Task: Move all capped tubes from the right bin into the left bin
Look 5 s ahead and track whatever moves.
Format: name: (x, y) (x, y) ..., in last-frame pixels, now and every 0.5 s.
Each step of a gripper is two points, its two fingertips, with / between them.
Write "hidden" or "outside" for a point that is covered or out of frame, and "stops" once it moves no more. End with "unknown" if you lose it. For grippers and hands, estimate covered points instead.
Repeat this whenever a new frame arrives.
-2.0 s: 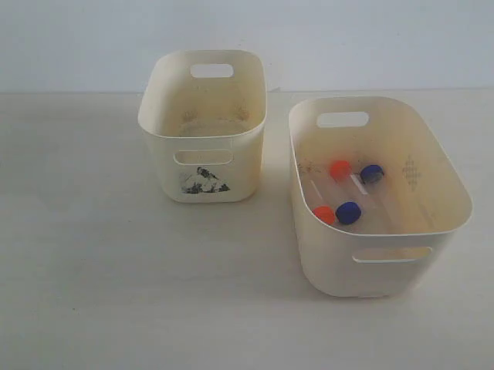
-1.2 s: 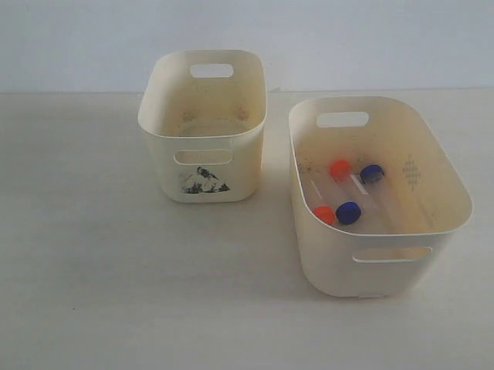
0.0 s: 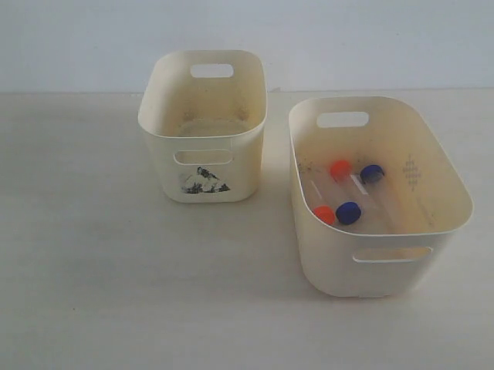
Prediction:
blue-capped clear tube: (337, 196) (337, 196) (337, 196) (337, 196) (337, 196) (340, 189) (347, 170) (304, 62) (198, 77) (191, 119) (186, 145)
robot's right gripper: outside (323, 84)/(355, 85) (325, 147)/(341, 146) (323, 179)/(348, 176) (318, 193)/(347, 191) (322, 210)/(351, 207) (331, 180)/(354, 178) (279, 52)/(304, 59) (169, 45)/(209, 52) (238, 5)/(238, 5) (354, 120)/(354, 119)

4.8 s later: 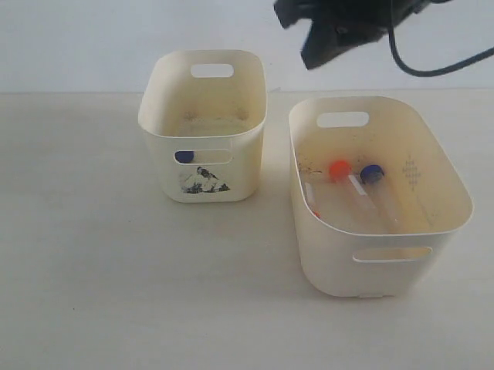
orange-capped clear tube: (355, 192) (355, 192) (355, 192) (355, 192) (354, 192) (350, 194) (349, 195) hidden (356, 108) hidden (201, 142)
robot's right gripper: (310, 65)/(310, 65) (360, 157)/(360, 157) (327, 167)/(356, 163) (331, 165)/(359, 159) (333, 169)/(361, 162) (334, 190)/(367, 181) (328, 198)/(365, 188) (334, 204)/(355, 198) (328, 70)/(354, 68) (199, 33)/(226, 36) (200, 54)/(235, 56)

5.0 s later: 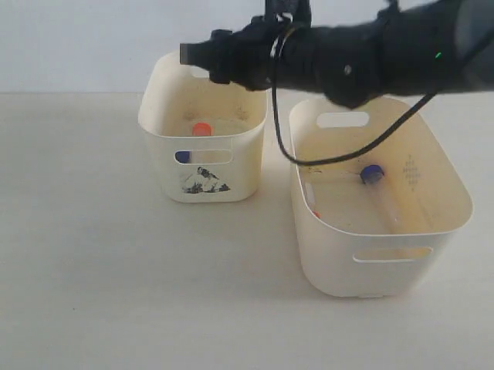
orange-capped clear tube: (309, 200) (309, 200) (309, 200) (309, 200) (309, 200) (309, 200) (310, 200) (316, 198) (319, 198) (319, 199) (327, 188)
blue-capped clear tube: (384, 197) (384, 197) (384, 197) (384, 197) (384, 197) (384, 197) (384, 197) (391, 198) (395, 200) (389, 200) (389, 200)
robot's right gripper: (200, 54)/(235, 56) (355, 140)/(355, 140) (347, 168)/(356, 167) (311, 187)/(335, 189) (315, 177)/(338, 175) (328, 177)/(365, 172) (323, 183)/(385, 172) (340, 183)/(403, 168) (315, 180)/(378, 177) (298, 207)/(357, 214) (316, 207)/(339, 210)

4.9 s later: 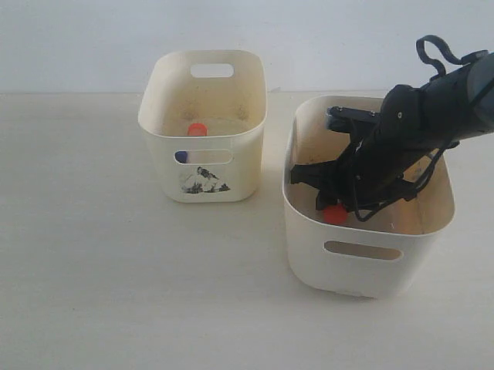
orange-capped clear tube: (333, 200) (301, 142) (269, 85) (226, 57) (202, 92) (211, 144) (214, 142) (217, 140) stops
robot's right gripper: (316, 207)/(339, 211) (312, 157)/(337, 160) (290, 69)/(316, 77) (189, 43)/(215, 50) (167, 68)/(202, 74) (242, 73)/(243, 73) (324, 145)/(331, 145) (358, 144)/(383, 139) (347, 146)/(368, 139) (364, 186)/(386, 180) (368, 192)/(390, 186)

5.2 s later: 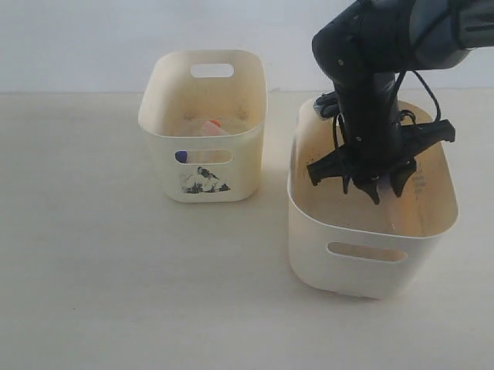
blue-capped clear tube: (389, 200) (389, 200) (390, 201) (391, 202) (392, 203) (392, 203) (392, 209) (385, 206) (378, 158) (358, 187) (337, 198)
robot's right gripper: (375, 197)/(397, 190) (367, 197)/(418, 179) (367, 209)/(416, 191) (366, 220)/(415, 203) (365, 221)/(415, 206) (366, 226)/(415, 210) (388, 236)/(410, 227) (384, 226)/(405, 216) (367, 160)/(388, 151) (373, 112)/(373, 112) (314, 179)/(365, 170)

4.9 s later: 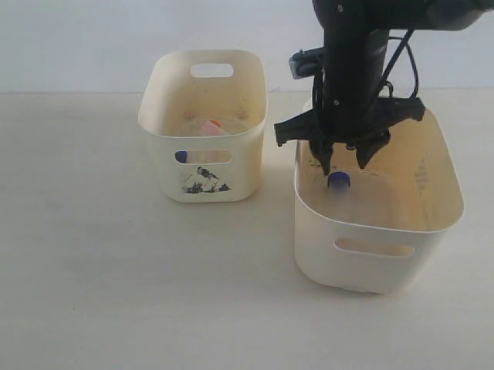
orange-capped clear tube: (205, 140) (204, 140) (200, 140) (195, 140) (194, 140) (194, 140) (194, 140) (194, 140) (198, 135) (193, 134) (193, 134)
blue-capped clear tube: (339, 198) (327, 198) (329, 199) (336, 203) (348, 181) (376, 135) (324, 55) (217, 126) hidden hidden hidden
plain cream plastic bin: (377, 193) (355, 182) (354, 182) (355, 185) (396, 178) (404, 188) stops
robot's right gripper: (322, 170)/(361, 163) (306, 204)/(348, 198) (317, 214)/(347, 209) (329, 221)/(350, 217) (335, 185)/(358, 180) (361, 134)/(386, 130) (294, 40)/(319, 48) (177, 59)/(224, 70) (206, 62)/(206, 62) (254, 166)/(254, 166) (268, 187)/(268, 187)

